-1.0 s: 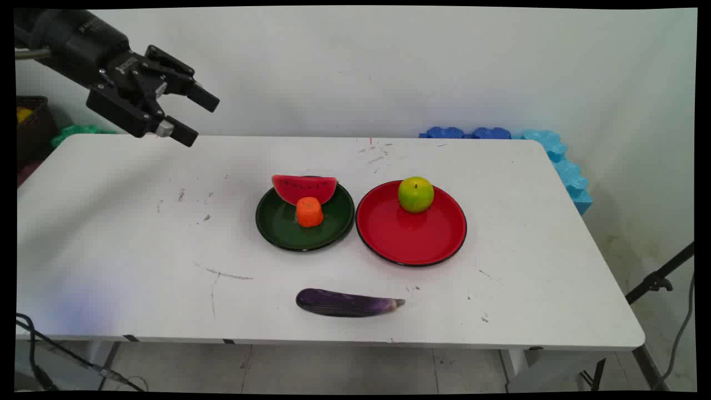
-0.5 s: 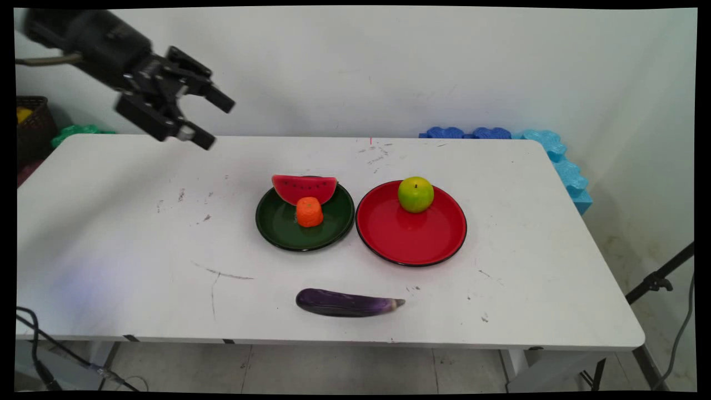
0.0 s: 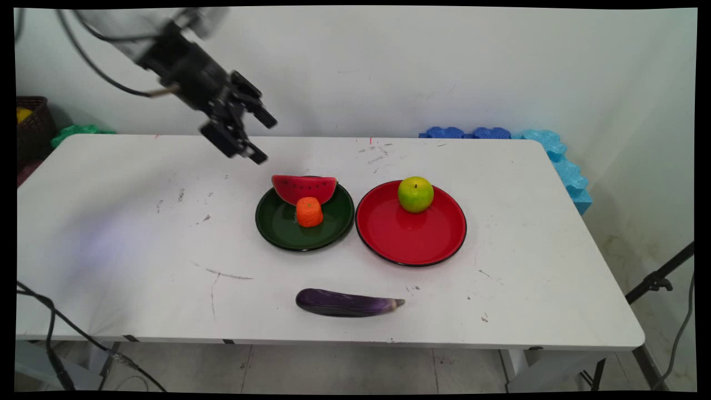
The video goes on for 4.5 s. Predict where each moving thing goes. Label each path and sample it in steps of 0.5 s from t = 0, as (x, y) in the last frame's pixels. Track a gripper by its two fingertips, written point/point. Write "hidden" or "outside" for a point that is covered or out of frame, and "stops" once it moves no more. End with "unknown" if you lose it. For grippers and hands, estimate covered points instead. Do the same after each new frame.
orange carrot piece: (309, 212) (309, 212) (309, 212) (309, 212) (311, 216) (318, 215) (336, 201) (352, 202) (348, 228) (345, 254)
black robot gripper: (263, 160)/(274, 124) (284, 181)/(290, 148) (300, 206)/(302, 174) (310, 222)/(312, 194) (314, 226)/(313, 201) (321, 225)/(319, 203) (342, 211)/(338, 189) (360, 213)/(354, 191) (355, 239)/(349, 217) (350, 265)/(345, 242)

